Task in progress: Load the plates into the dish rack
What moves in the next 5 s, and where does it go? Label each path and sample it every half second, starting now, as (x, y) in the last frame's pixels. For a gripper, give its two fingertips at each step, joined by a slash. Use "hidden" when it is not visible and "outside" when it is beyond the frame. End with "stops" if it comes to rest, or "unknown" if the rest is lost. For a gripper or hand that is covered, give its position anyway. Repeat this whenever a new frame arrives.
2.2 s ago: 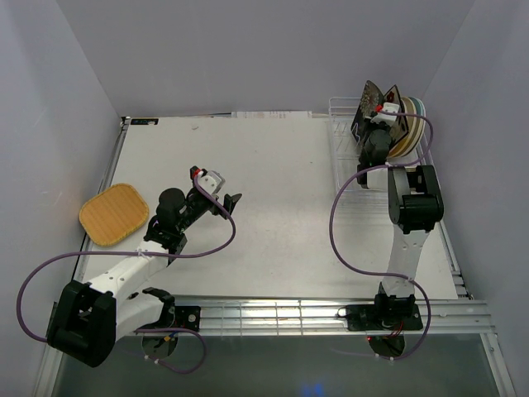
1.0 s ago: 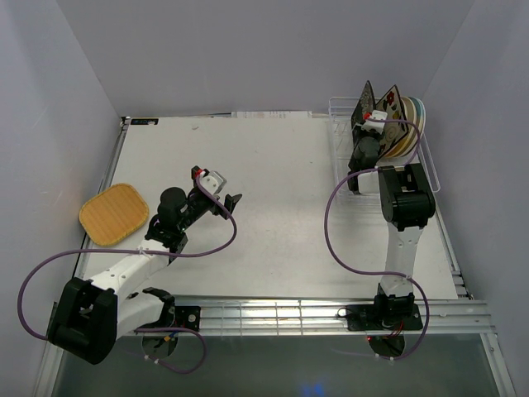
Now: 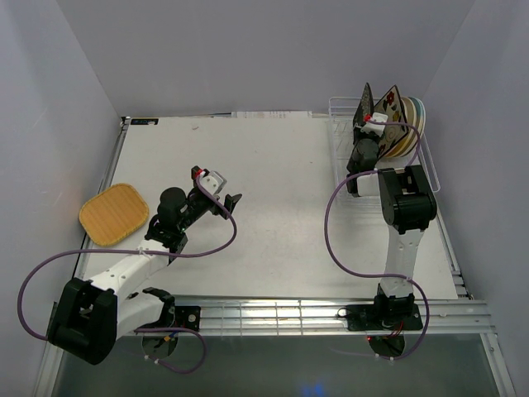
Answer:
left gripper: (197, 166)/(242, 194) (197, 166)/(242, 194) (196, 166)/(242, 194) (196, 166)/(241, 194) (196, 166)/(241, 194) (194, 165)/(239, 191) (183, 163)/(227, 183) (152, 203)/(187, 200) (128, 217)/(156, 214) (125, 225)/(148, 224) (118, 223)/(136, 226)
right gripper: (357, 128)/(362, 130) (357, 129)/(362, 131) (357, 128)/(366, 132) (357, 122)/(378, 132) (366, 96)/(388, 105) (335, 128)/(350, 142) (289, 164)/(308, 181) (276, 177)/(296, 191) (272, 179)/(293, 192) stops

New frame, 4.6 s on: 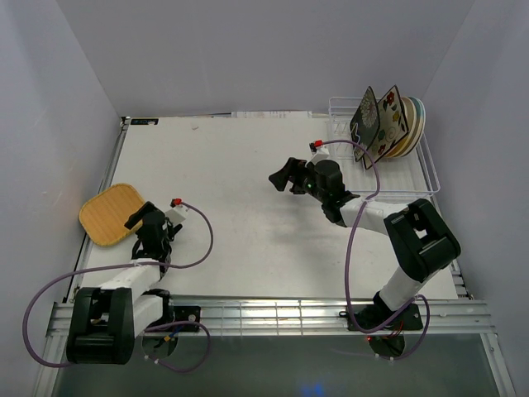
orange woven square plate: (114, 214) (114, 214) (114, 214) (112, 212) (108, 206) (131, 192) (177, 187) (201, 188) (213, 190) (216, 192) (219, 193)
left gripper: (125, 226)/(147, 225) (117, 222)/(135, 227) (115, 222)/(131, 227) (124, 221)/(128, 226) (121, 214)/(125, 218) (140, 204)/(143, 208) (178, 200)/(180, 205) (201, 203)/(201, 208) (213, 206)/(213, 211) (216, 209)/(216, 213) (219, 209)/(219, 214)
right gripper: (269, 178)/(290, 190) (268, 178)/(290, 190) (267, 177)/(289, 189) (266, 177)/(289, 189) (265, 177)/(288, 189) (260, 181)/(284, 191) (256, 180)/(279, 190) (253, 182)/(270, 191) (251, 183)/(262, 191) (249, 181)/(259, 190) (242, 179)/(251, 188)

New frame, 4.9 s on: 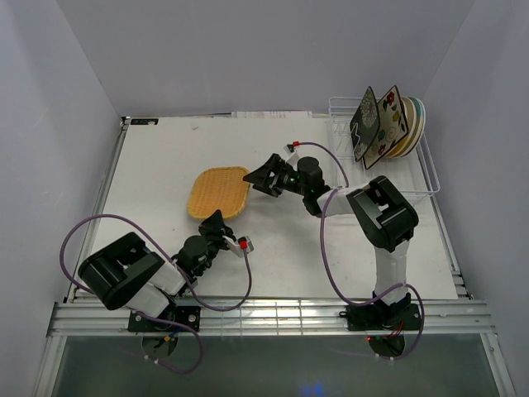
orange woven square plate: (219, 193) (219, 192) (219, 192) (218, 184) (235, 186) (267, 157) (309, 122) (341, 117) (350, 111) (358, 112) (354, 125)
left gripper: (219, 209)/(219, 213) (221, 211)/(221, 215) (220, 206)/(224, 219) (208, 197)/(225, 217) (211, 198)/(232, 219) (214, 200)/(235, 222) stops
right gripper: (242, 179)/(252, 188) (240, 182)/(246, 187) (239, 185)/(243, 187) (240, 178)/(244, 181) (253, 177)/(258, 179) (280, 156)/(284, 157) (312, 133)/(316, 132) (334, 130)/(339, 130) (345, 119)/(350, 120) (355, 116)/(360, 117) (353, 120)/(358, 121)

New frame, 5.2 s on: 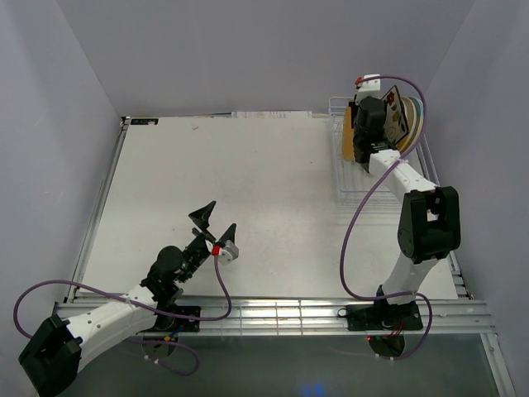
orange woven square plate: (350, 131) (357, 124) (361, 122) (354, 135) (354, 130) (355, 127) (356, 124) (356, 121) stops
left gripper: (216, 201)/(236, 223) (216, 201)/(236, 223) (216, 201)/(236, 223) (216, 201)/(236, 223) (216, 201)/(236, 223) (216, 201)/(236, 223) (216, 201)/(236, 223) (216, 201)/(236, 224) (216, 202)/(237, 224) (214, 199)/(237, 221) (209, 193)/(236, 211)
right gripper: (350, 122)/(355, 123) (358, 118)/(363, 119) (361, 118)/(366, 118) (352, 125)/(357, 126) (350, 117)/(358, 118) (350, 116)/(361, 118) (350, 115)/(364, 118) (349, 118)/(366, 122) (342, 134)/(360, 139) (326, 157)/(346, 158) (298, 192)/(321, 180)

